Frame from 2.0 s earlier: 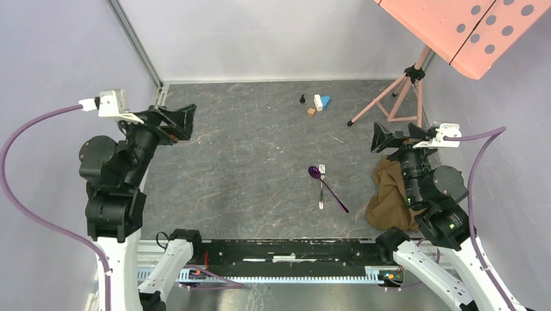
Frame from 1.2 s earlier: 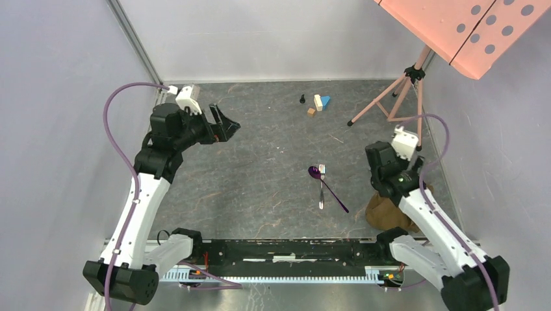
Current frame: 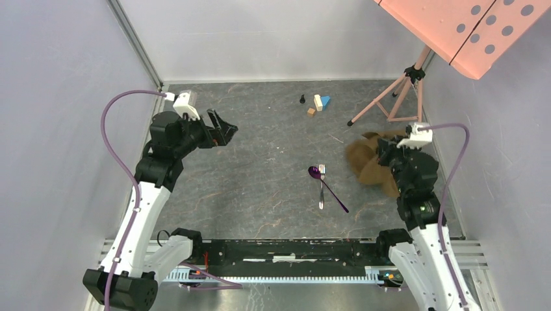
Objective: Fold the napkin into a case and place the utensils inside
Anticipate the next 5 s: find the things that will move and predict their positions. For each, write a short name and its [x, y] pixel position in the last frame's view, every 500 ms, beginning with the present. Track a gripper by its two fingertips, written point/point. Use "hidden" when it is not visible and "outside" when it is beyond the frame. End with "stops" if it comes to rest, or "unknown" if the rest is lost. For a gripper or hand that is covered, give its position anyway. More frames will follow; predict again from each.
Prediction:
brown cloth napkin: [379, 161] [276, 123] [229, 188] [228, 189] [229, 187] [229, 184] [228, 182] [234, 163] [234, 89] [255, 139] [251, 175]
robot's left gripper: [215, 128]/[236, 127] [187, 134]/[210, 125] [183, 150]/[205, 139] [225, 181]/[239, 170] [234, 185]/[247, 171] [241, 174]/[246, 168] [240, 169]/[242, 166] [232, 146]/[232, 146] [190, 30]/[190, 30] [185, 143]/[190, 139] [179, 150]/[196, 134]
robot's right gripper: [378, 138]/[378, 138] [290, 83]/[290, 83] [278, 167]/[290, 157] [277, 178]/[288, 170] [286, 200]/[301, 195] [287, 194]/[296, 189] [292, 182]/[292, 182] [300, 160]/[300, 160] [281, 51]/[281, 51] [264, 175]/[265, 174] [280, 171]/[293, 160]

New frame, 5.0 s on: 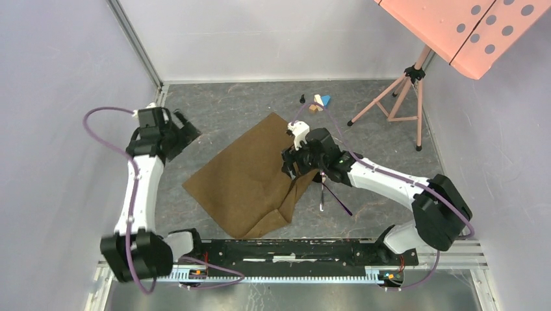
brown cloth napkin: [251, 178] [253, 178] [236, 163] [227, 160] [235, 155] [239, 148] stops
robot's left gripper: [183, 149]/[200, 133] [259, 146]/[273, 134] [216, 126]/[224, 109] [212, 123]/[223, 106] [218, 149]/[233, 136] [216, 164]/[231, 149] [206, 165]/[221, 148] [206, 160]/[224, 146] [202, 158]/[222, 145] stops
robot's right gripper: [281, 170]/[295, 159] [290, 164]/[305, 157] [290, 157]/[305, 150] [266, 155]/[276, 150] [268, 153]/[275, 150] [267, 143]/[278, 136] [282, 178]/[296, 177] [294, 191]/[303, 193] [289, 190]/[299, 192] [291, 193]/[295, 194] [292, 190]/[292, 190]

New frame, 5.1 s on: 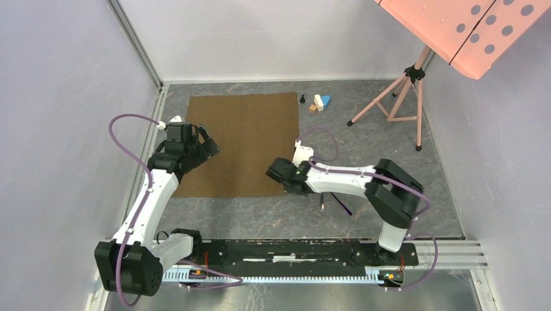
brown cloth napkin: [238, 146] [246, 143] [251, 143] [251, 143] [251, 143] [251, 143] [250, 142] [247, 140] [208, 180] [227, 181] [233, 152]
robot's left gripper: [197, 161]/[216, 148] [200, 201]/[211, 186] [204, 206]/[209, 197] [205, 213]/[211, 203] [204, 209]/[210, 199] [205, 208]/[210, 199] [209, 203]/[209, 203] [189, 155]/[189, 155] [110, 145]/[110, 145] [169, 104]/[169, 104] [173, 100]/[173, 100]
robot's right gripper: [295, 185]/[295, 185] [312, 153]/[312, 153] [317, 154]/[317, 154] [316, 153]/[316, 153] [317, 153]/[317, 153] [317, 153]/[317, 153] [317, 154]/[317, 154] [300, 147]/[300, 147] [308, 151]/[308, 151] [289, 116]/[289, 116] [282, 102]/[282, 102]

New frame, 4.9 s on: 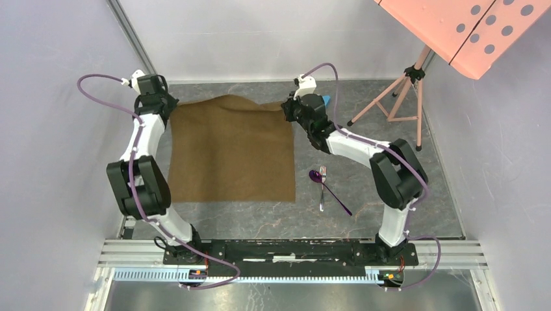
brown cloth napkin: [232, 152] [233, 150] [234, 159] [233, 161] stops
robot's left gripper: [173, 102]/[173, 102] [178, 110]/[178, 110] [177, 158]/[177, 158] [172, 167]/[172, 167] [172, 172]/[172, 172] [169, 177]/[169, 177] [172, 180]/[172, 180] [171, 177]/[171, 177] [173, 179]/[173, 179] [165, 163]/[181, 148] [191, 162]/[204, 148]
robot's right gripper: [283, 104]/[283, 104] [277, 115]/[277, 115] [288, 154]/[288, 154] [287, 171]/[287, 171] [288, 179]/[288, 179] [288, 178]/[288, 178] [287, 183]/[287, 183] [289, 182]/[289, 182] [289, 182]/[289, 182] [284, 172]/[292, 166] [284, 177]/[289, 174]

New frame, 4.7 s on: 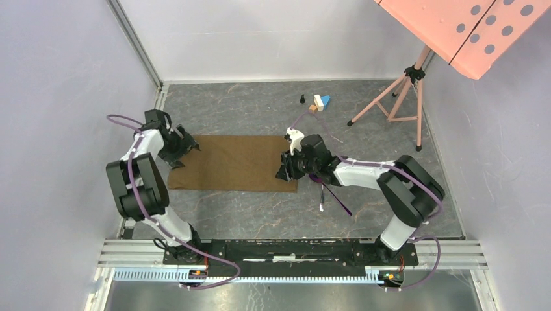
robot's left gripper: [185, 164]/[199, 150] [190, 157]/[203, 142] [196, 155]/[207, 138] [190, 143]/[200, 126] [186, 144]/[196, 127] [186, 136]/[195, 119] [185, 140]/[195, 123] [185, 134]/[199, 118] [185, 172]/[199, 155] [181, 182]/[193, 164] [178, 179]/[192, 161]
robot's right gripper: [277, 175]/[283, 172] [287, 170]/[296, 165] [275, 134]/[286, 131] [277, 136]/[287, 133] [285, 133]/[295, 132] [275, 132]/[284, 130] [284, 133]/[294, 132] [289, 129]/[301, 128] [275, 172]/[286, 167] [283, 175]/[295, 171] [287, 170]/[299, 165]

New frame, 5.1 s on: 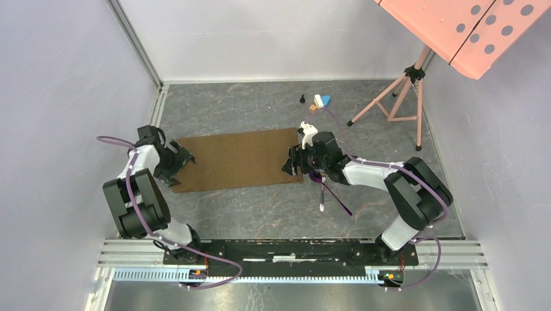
brown cloth napkin: [237, 160] [236, 163] [237, 164] [237, 164] [237, 164] [238, 164] [240, 162] [244, 162] [266, 155] [255, 159] [244, 162]
robot's left gripper: [180, 181]/[194, 164] [173, 194]/[187, 176] [198, 157]/[218, 145] [201, 149]/[222, 140] [204, 149]/[225, 141] [204, 149]/[225, 141] [204, 149]/[225, 141] [204, 150]/[225, 141] [203, 150]/[224, 141] [200, 150]/[221, 141] [190, 148]/[211, 137]
robot's right gripper: [283, 168]/[295, 164] [285, 174]/[297, 169] [284, 156]/[304, 150] [290, 155]/[305, 152] [287, 153]/[300, 150] [288, 153]/[299, 151] [293, 150]/[293, 150] [296, 143]/[296, 143] [314, 129]/[314, 129] [282, 139]/[282, 139] [240, 154]/[240, 154]

